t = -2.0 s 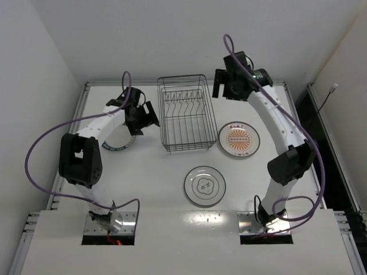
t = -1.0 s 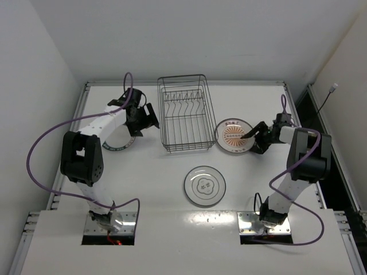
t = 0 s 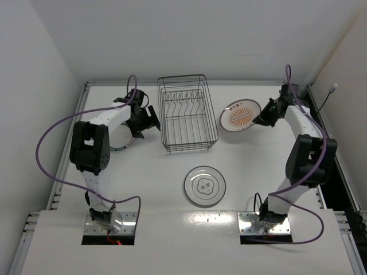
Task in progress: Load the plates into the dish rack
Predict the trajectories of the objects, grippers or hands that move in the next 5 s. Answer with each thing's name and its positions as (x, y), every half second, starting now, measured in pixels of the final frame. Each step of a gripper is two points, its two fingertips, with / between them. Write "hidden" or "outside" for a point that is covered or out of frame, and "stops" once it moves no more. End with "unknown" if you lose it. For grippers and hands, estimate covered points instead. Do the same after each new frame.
orange sunburst plate: (240, 115) (218, 53) (210, 89) (203, 93) (201, 94) stops
white plate with thin black outlines: (205, 186) (205, 186) (205, 186) (205, 186) (205, 186) (205, 186) (204, 186) (201, 176) (208, 139) (206, 80) (193, 87)
robot's left gripper: (146, 137)/(159, 130) (145, 137)/(159, 130) (142, 135)/(156, 128) (140, 136)/(154, 129) (140, 136)/(154, 129) (139, 137)/(154, 130) (139, 143)/(153, 136) (138, 143)/(153, 136) (137, 143)/(152, 137) stops
robot's right gripper: (253, 120)/(254, 120) (233, 59)/(233, 59) (222, 86)/(222, 86) (210, 90)/(211, 90) (202, 104)/(212, 103) (212, 138)/(223, 141) (216, 179)/(223, 187) (217, 183)/(217, 183) (228, 157)/(228, 157) (221, 80)/(221, 80) (200, 84)/(200, 84)

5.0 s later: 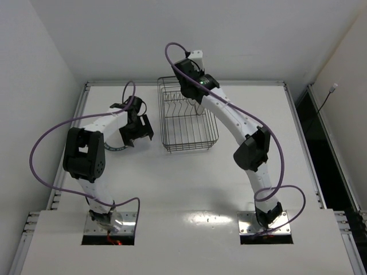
white plate with thin black outlines: (193, 88) (194, 91) (196, 96) stops
green-rimmed plate: (120, 136) (120, 136) (120, 136) (120, 136) (120, 136) (120, 136) (120, 136) (120, 136) (124, 130) (137, 102) (165, 93)
robot's left gripper: (135, 145)/(150, 139) (126, 141)/(142, 136) (115, 142)/(133, 138) (113, 139)/(131, 138) (115, 143)/(133, 144) (118, 132)/(135, 122) (117, 160)/(123, 144) (120, 152)/(121, 141) (122, 146)/(122, 146) (124, 113)/(124, 113) (161, 111)/(161, 111)
robot's right gripper: (200, 84)/(200, 84) (204, 89)/(204, 89) (193, 100)/(201, 99) (191, 78)/(206, 80) (192, 83)/(206, 85) (184, 90)/(197, 92) (184, 96)/(198, 97) (192, 94)/(206, 95) (195, 97)/(209, 98) (184, 91)/(191, 98) (181, 93)/(187, 99)

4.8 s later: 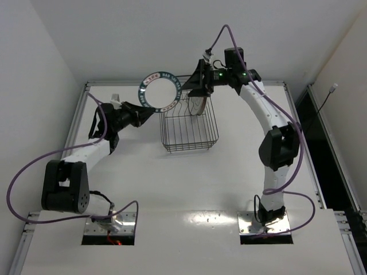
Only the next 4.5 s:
green-rimmed plate: (160, 92) (176, 97) (191, 87) (198, 80) (198, 87) (198, 91) (198, 88) (194, 94) (192, 98) (194, 98)
robot's left gripper: (155, 109)/(155, 109) (170, 113)/(170, 113) (164, 120)/(170, 109) (143, 129)/(153, 119) (135, 130)/(145, 120) (132, 129)/(143, 119) (131, 129)/(141, 120) (131, 129)/(141, 120) (130, 131)/(140, 121) (130, 134)/(140, 124)
robot's right gripper: (182, 89)/(187, 95) (184, 100)/(185, 101) (195, 92)/(196, 92) (205, 75)/(206, 76) (203, 92)/(203, 92) (202, 91)/(203, 91) (204, 85)/(205, 85) (200, 90)/(201, 89) (188, 101)/(199, 100) (197, 68)/(218, 70)

